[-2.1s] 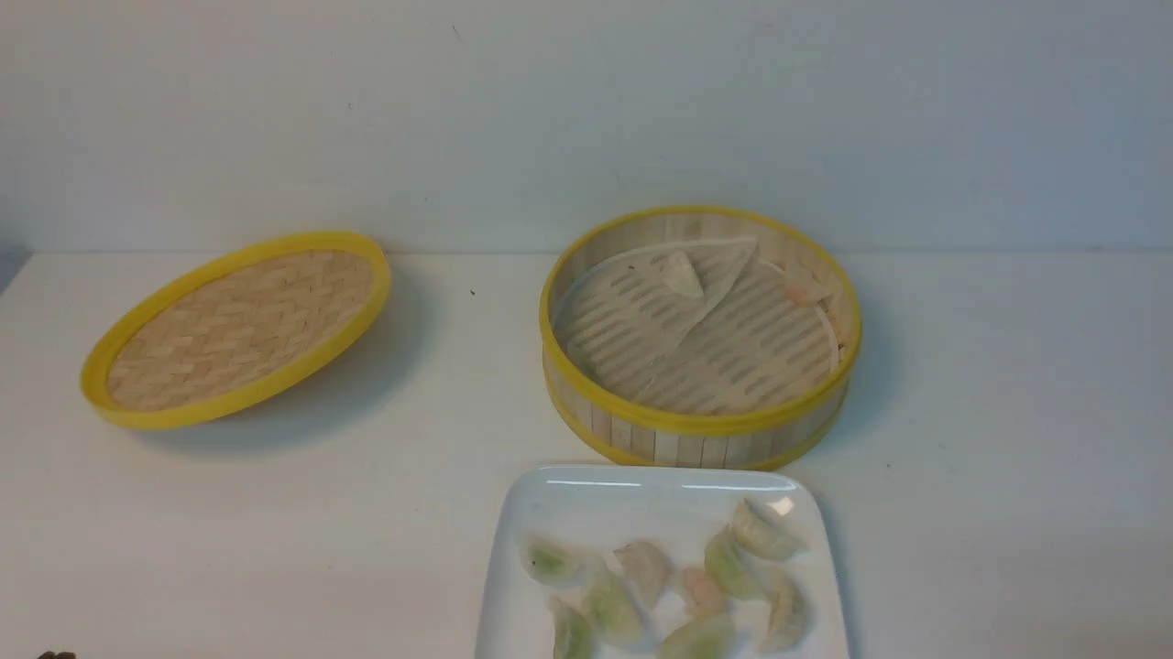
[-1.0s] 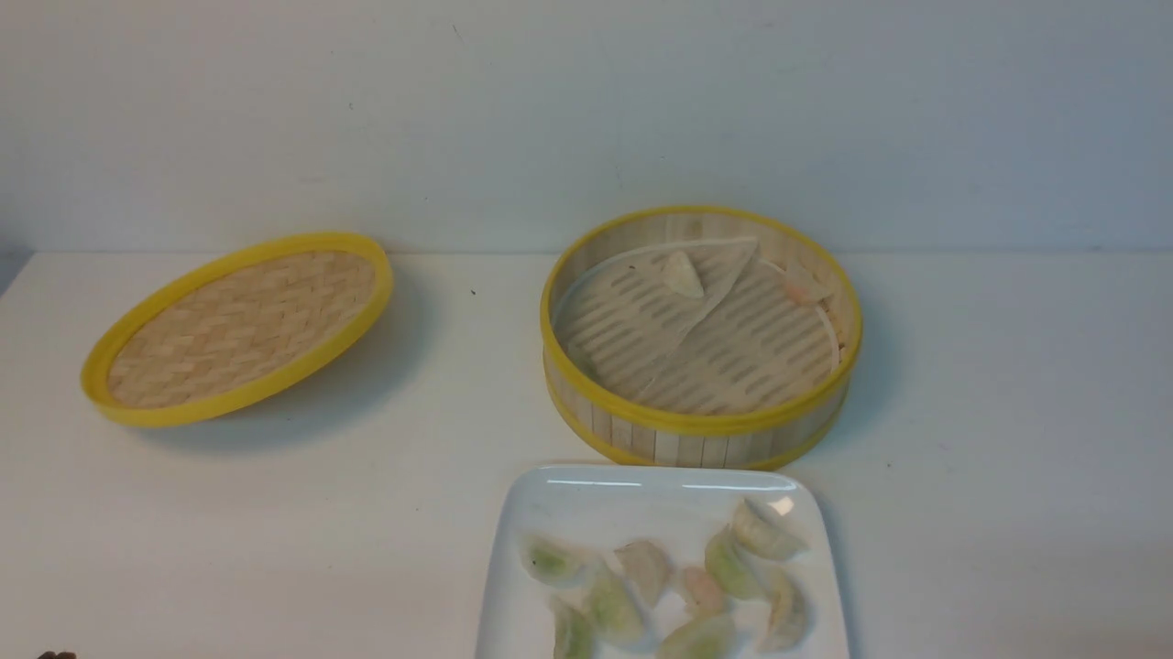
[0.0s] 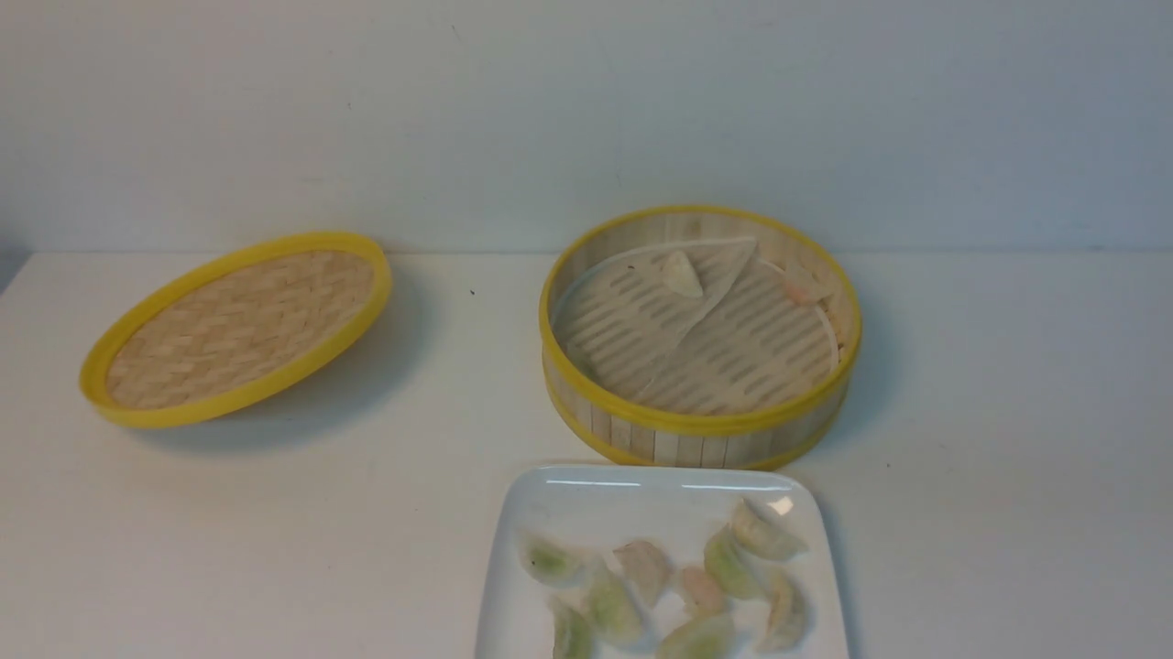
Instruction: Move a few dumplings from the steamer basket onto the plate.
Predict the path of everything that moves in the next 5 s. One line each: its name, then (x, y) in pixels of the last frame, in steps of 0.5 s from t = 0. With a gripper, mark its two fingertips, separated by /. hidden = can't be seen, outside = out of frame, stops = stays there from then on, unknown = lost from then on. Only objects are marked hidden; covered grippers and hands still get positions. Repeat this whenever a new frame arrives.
pale pink dumpling: (803, 287) (803, 287) (803, 287) (803, 287) (803, 287) (799, 282) (788, 270) (778, 258) (768, 265) hidden (812, 150)
robot's left gripper: outside (138, 500)/(138, 500) (329, 515)/(329, 515) (371, 488)/(371, 488) (370, 488)/(370, 488) (370, 489)/(370, 489) (371, 489)/(371, 489) (371, 489)/(371, 489) (371, 489)/(371, 489) (371, 488)/(371, 488) (378, 477)/(378, 477)
robot's right gripper: outside outside (929, 245)/(929, 245) (796, 243)/(826, 234) (755, 290)/(798, 276) (764, 295)/(804, 268) (753, 301)/(795, 278) (724, 269)/(766, 250) (733, 299)/(774, 282) (768, 244)/(792, 235) (787, 258)/(815, 249)

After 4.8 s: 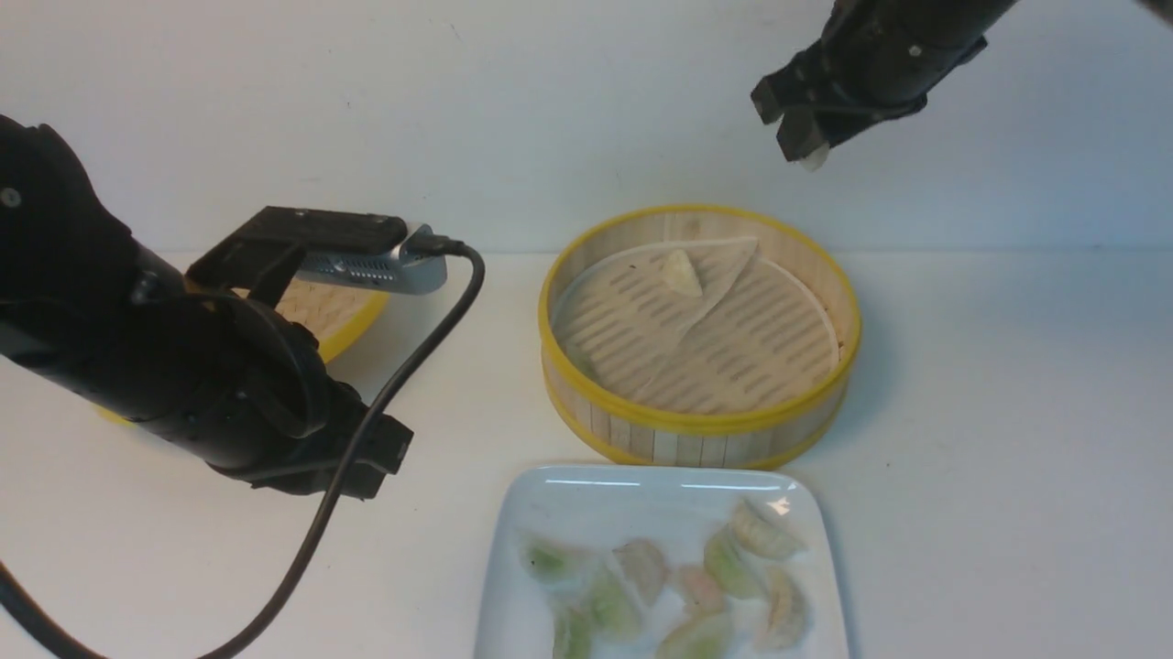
white dumpling: (680, 275) (680, 275) (680, 275) (680, 275) (680, 275) (680, 275) (680, 275) hidden hidden hidden (705, 382)
robot's left gripper: (376, 478)/(376, 478) (379, 477)/(379, 477) (433, 362)/(433, 362) (599, 267)/(599, 267) (651, 239)/(671, 244) (631, 263)/(662, 273) (567, 133)/(567, 133) (330, 314)/(330, 314) (226, 276)/(226, 276) (196, 264)/(196, 264) (205, 291)/(205, 291)
robot's right gripper: (792, 147)/(820, 138) (776, 589)/(804, 572) outside/(799, 640) (810, 570)/(861, 537) (1158, 437)/(1158, 436) (1156, 400)/(1156, 400) (898, 208)/(898, 208) (731, 216)/(743, 213) (666, 285)/(704, 271) (697, 125)/(721, 118) (694, 459)/(716, 443)

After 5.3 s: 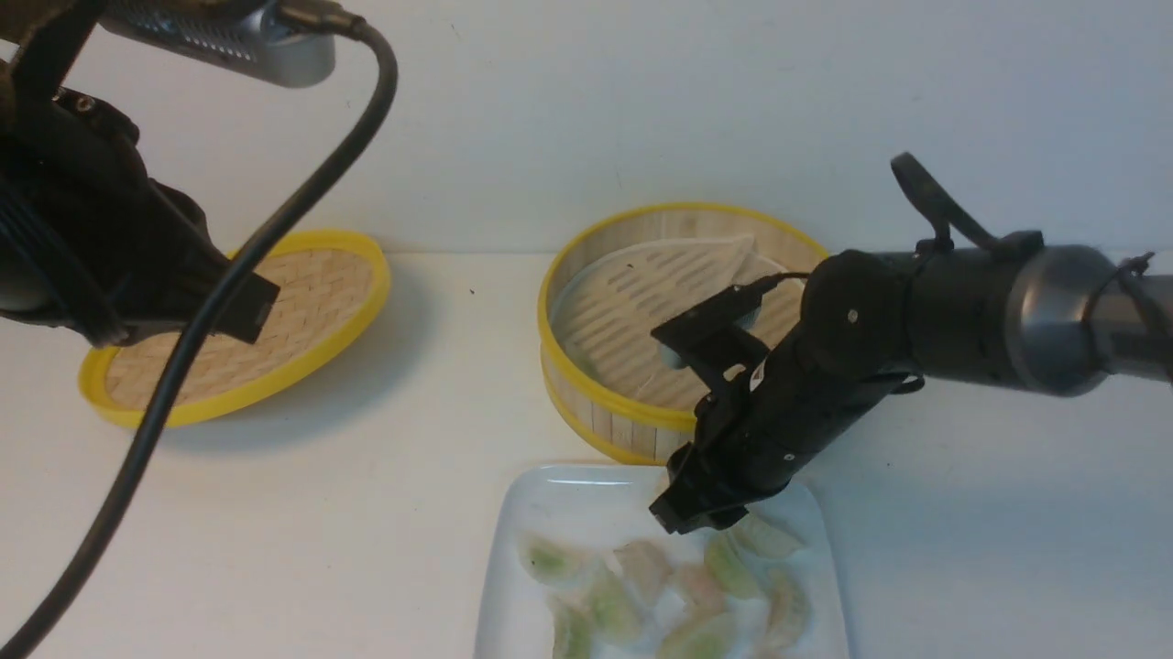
white dumpling: (673, 502) (669, 536) stops
robot's left gripper: (221, 304)/(221, 304) (221, 304)/(221, 304) (282, 300)/(282, 300) (302, 258)/(302, 258) (140, 329)/(140, 329) (95, 532)/(95, 532) (63, 521)/(63, 521) outside outside stops
robot's right gripper: (680, 513)/(703, 496) (775, 326)/(822, 298) outside outside outside outside outside outside outside outside outside

